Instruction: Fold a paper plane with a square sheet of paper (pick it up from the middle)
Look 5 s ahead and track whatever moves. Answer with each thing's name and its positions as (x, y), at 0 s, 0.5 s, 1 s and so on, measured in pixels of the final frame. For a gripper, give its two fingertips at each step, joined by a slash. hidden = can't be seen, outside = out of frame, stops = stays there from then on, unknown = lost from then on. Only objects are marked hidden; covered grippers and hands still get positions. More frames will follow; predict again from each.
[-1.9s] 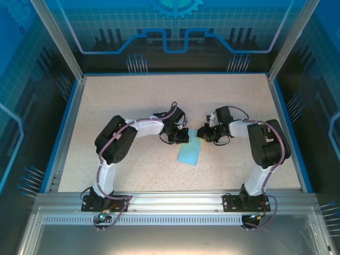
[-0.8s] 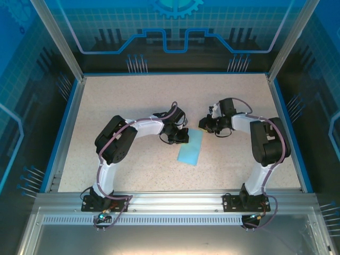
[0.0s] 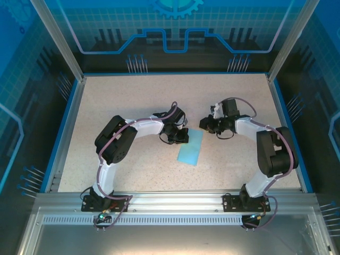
robot's left gripper: (186, 143)/(187, 143) (186, 143)/(187, 143) (186, 143)/(187, 143) (186, 143)/(186, 143) (187, 143)/(187, 143) (185, 150)/(185, 150) stops
robot's right gripper: (198, 127)/(200, 128) (197, 142)/(198, 143) (194, 151)/(196, 152) (194, 151)/(196, 152) (193, 156)/(195, 157) (191, 157)/(193, 158) (191, 159)/(193, 160) (190, 164)/(193, 165) (189, 156)/(192, 157) (190, 157)/(193, 159) (193, 146)/(196, 148)

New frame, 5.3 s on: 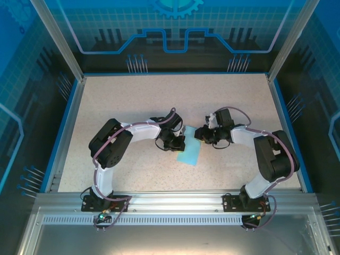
robot's left gripper: (182, 151)/(183, 151) (182, 151)/(183, 151) (181, 152)/(182, 152) (177, 142)/(183, 141) (175, 145)/(182, 143) (170, 154)/(177, 151) (170, 154)/(177, 151) (173, 157)/(180, 154) (177, 159)/(183, 156) (179, 157)/(185, 155) (183, 149)/(188, 147)
robot's right gripper: (194, 137)/(196, 138) (194, 136)/(197, 138) (196, 131)/(198, 133) (198, 123)/(204, 126) (197, 146)/(201, 147) (196, 145)/(200, 146) (190, 140)/(193, 141) (197, 141)/(202, 142) (200, 147)/(205, 148) (199, 147)/(204, 149) (198, 144)/(201, 146)

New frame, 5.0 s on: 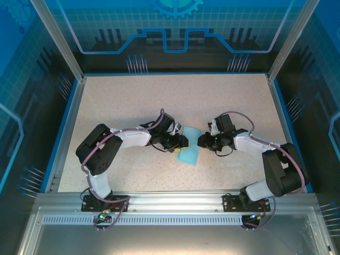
robot's left gripper: (183, 149)/(188, 147) (181, 151)/(183, 151) stops
robot's right gripper: (198, 144)/(201, 146) (194, 145)/(196, 146) (195, 145)/(197, 146) (193, 135)/(195, 136) (194, 138)/(196, 140) (195, 134)/(197, 135) (197, 129)/(198, 131) (198, 129)/(200, 131) (193, 145)/(195, 146) (191, 147)/(193, 148) (191, 157)/(194, 158)

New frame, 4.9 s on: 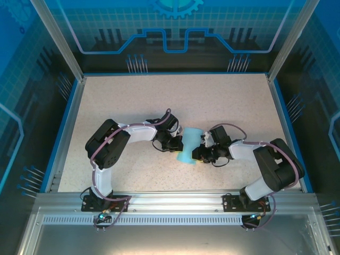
robot's left gripper: (181, 152)/(182, 152) (181, 152)/(181, 152) (181, 151)/(181, 151) (181, 151)/(182, 151) (182, 147)/(182, 147) (183, 146)/(183, 146) (182, 147)/(182, 146) (182, 147)/(182, 147) (179, 147)/(183, 145) (176, 143)/(183, 141) (178, 148)/(183, 147)
robot's right gripper: (191, 157)/(194, 159) (191, 160)/(193, 161) (190, 159)/(193, 161) (190, 162)/(193, 163) (186, 156)/(196, 153) (173, 158)/(183, 150) (178, 155)/(185, 150) (181, 153)/(183, 152) (182, 153)/(183, 153) (190, 152)/(190, 152) (193, 151)/(193, 151)

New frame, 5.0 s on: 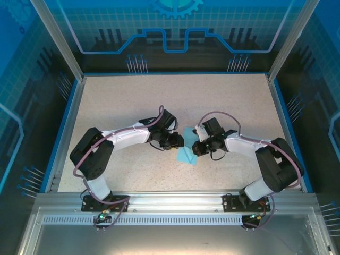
robot's left gripper: (178, 147)/(183, 146) (182, 149)/(186, 148) (186, 151)/(190, 150) (187, 151)/(191, 150) (188, 151)/(192, 150) (188, 151)/(192, 150) (189, 151)/(193, 150) (189, 150)/(192, 150) (191, 148)/(195, 147) (190, 148)/(193, 147) (189, 150)/(192, 149)

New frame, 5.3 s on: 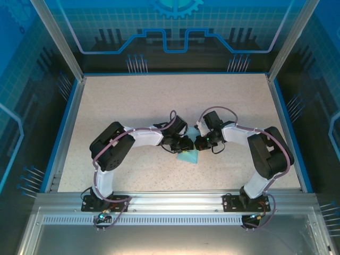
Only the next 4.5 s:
robot's right gripper: (196, 147)/(196, 147) (196, 147)/(196, 147) (195, 147)/(197, 147) (196, 143)/(197, 143) (193, 156)/(193, 156) (193, 158)/(193, 158) (194, 159)/(194, 159) (194, 160)/(194, 160) (195, 162)/(195, 162) (199, 166)/(200, 166)

